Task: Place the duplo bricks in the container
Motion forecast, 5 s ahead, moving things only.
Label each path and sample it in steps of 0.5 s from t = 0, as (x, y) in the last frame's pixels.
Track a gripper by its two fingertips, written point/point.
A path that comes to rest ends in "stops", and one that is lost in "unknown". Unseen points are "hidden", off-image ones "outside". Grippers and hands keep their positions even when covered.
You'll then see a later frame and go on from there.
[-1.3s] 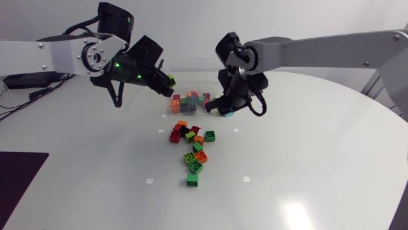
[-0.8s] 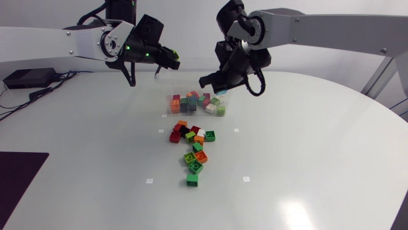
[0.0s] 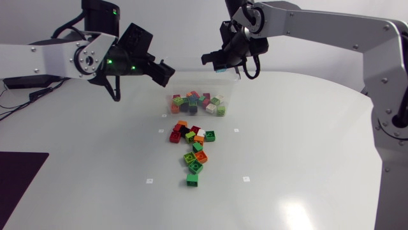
light blue duplo brick: (221, 68) (216, 66) (216, 75) (217, 88) (218, 100) stops
red duplo brick: (175, 137) (175, 137) (175, 137) (175, 137) (175, 137) hidden hidden hidden (159, 103) (166, 82) hidden
dark green duplo brick: (210, 136) (210, 136) (210, 136) (210, 136) (210, 136) (210, 136) (210, 136) (210, 136) (210, 137) (212, 138) (219, 121)
robot's left gripper: (155, 62)/(176, 75) (155, 100)/(171, 117) (164, 128)/(179, 143) (166, 132)/(183, 144) (169, 130)/(184, 141) (172, 136)/(178, 141) (163, 143)/(169, 147) (157, 128)/(163, 134) (156, 103)/(163, 109) (165, 79)/(172, 84) (177, 66)/(184, 71)
robot's right gripper: (215, 71)/(223, 70) (211, 68)/(218, 67) (206, 69)/(226, 67) (219, 71)/(243, 68) (226, 115)/(250, 109) (216, 139)/(233, 126) (214, 145)/(224, 129) (210, 146)/(218, 129) (208, 146)/(213, 134) (213, 151)/(216, 145) (223, 131)/(226, 124)

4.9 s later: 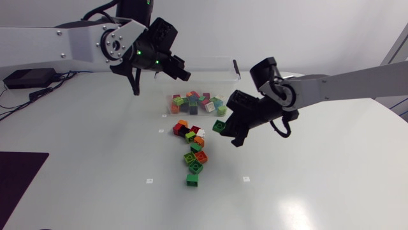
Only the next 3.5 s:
dark green duplo brick: (219, 127) (222, 98) (219, 71) (211, 58) (206, 66) (205, 107) stops
robot's left gripper: (175, 65)/(183, 70) (179, 62)/(188, 67) (159, 64)/(178, 77) (142, 101)/(157, 119) (151, 116)/(162, 134) (162, 120)/(173, 137) (166, 118)/(180, 132) (167, 119)/(180, 132)
robot's right gripper: (221, 137)/(224, 130) (224, 112)/(229, 106) (221, 77)/(228, 72) (209, 68)/(216, 64) (205, 69)/(212, 66) (200, 74)/(217, 67) (206, 82)/(226, 73) (201, 105)/(220, 94)

